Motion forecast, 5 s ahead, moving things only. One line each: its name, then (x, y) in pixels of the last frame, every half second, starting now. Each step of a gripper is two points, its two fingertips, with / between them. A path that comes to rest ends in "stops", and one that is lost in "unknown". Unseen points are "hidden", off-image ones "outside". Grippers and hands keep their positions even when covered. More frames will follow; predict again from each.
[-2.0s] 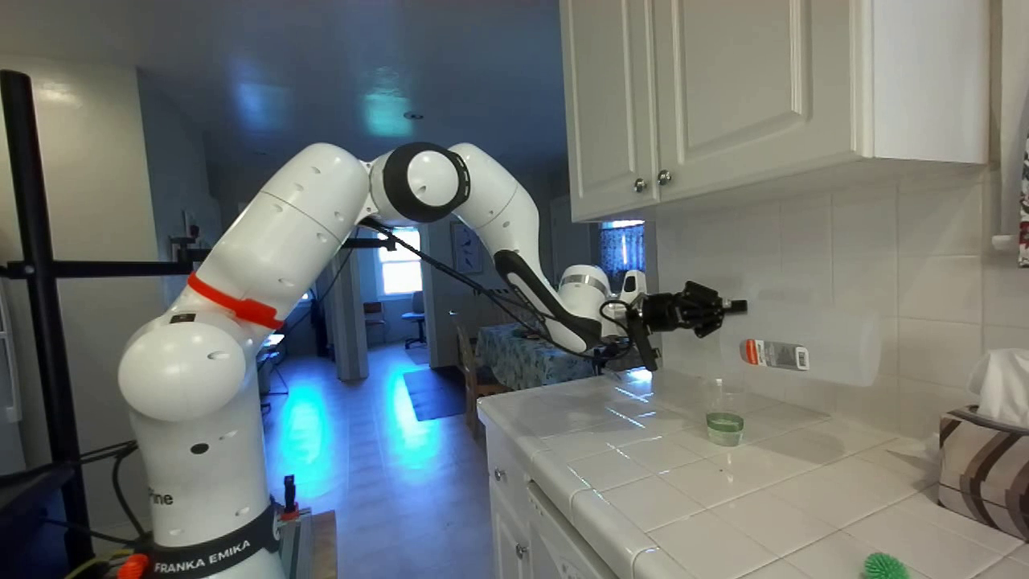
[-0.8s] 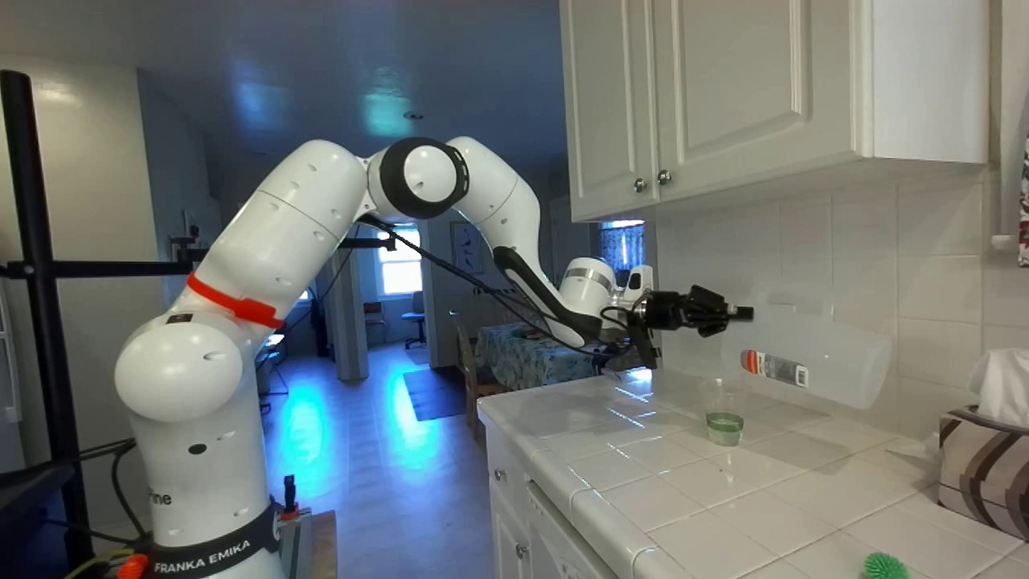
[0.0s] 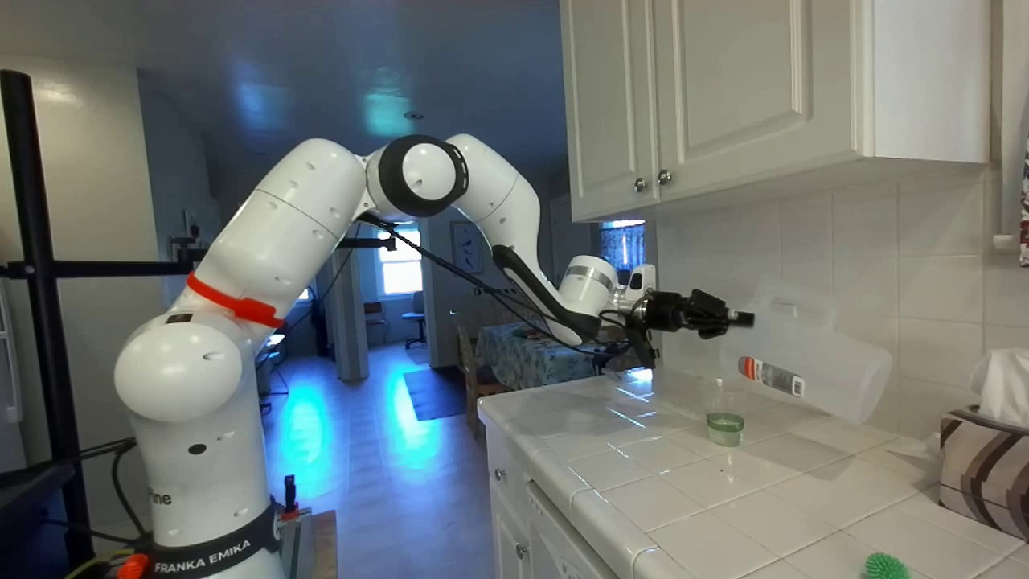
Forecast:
translucent plastic pitcher: (807, 362) (811, 389) (812, 398) (808, 403) (809, 404) (812, 404) (815, 406) (819, 409) (823, 409) (819, 402) (808, 400)
gripper: (752, 318)/(753, 320) (758, 342)/(758, 343) (761, 349)/(761, 350) (761, 357)/(761, 358) (767, 357)/(768, 357) (774, 361)/(775, 360) (781, 364)/(781, 363) (789, 369)/(789, 368) (792, 371)/(792, 370) (794, 361)/(794, 360) (788, 359)/(788, 358)

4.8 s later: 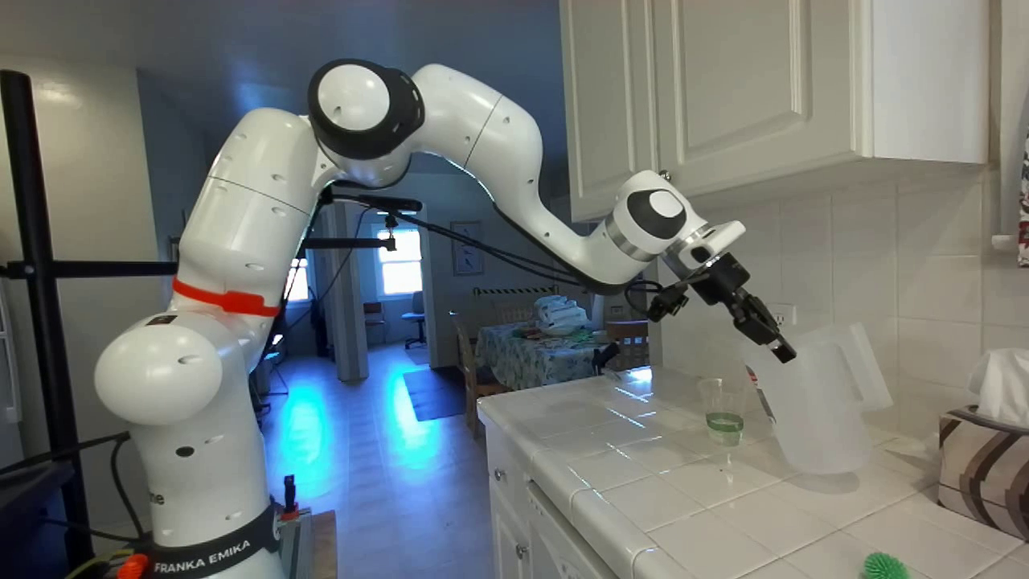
translucent plastic pitcher: (814, 397) (798, 403) (800, 412) stops
gripper: (792, 358)/(792, 357) (780, 365)/(780, 364) (780, 373)/(780, 372) (788, 376)/(788, 375) (786, 376)/(786, 374) (785, 376)/(784, 375) (786, 381)/(783, 371) (797, 368)/(789, 350) (798, 333)/(782, 321) (769, 331)/(744, 318) (736, 339)/(714, 326)

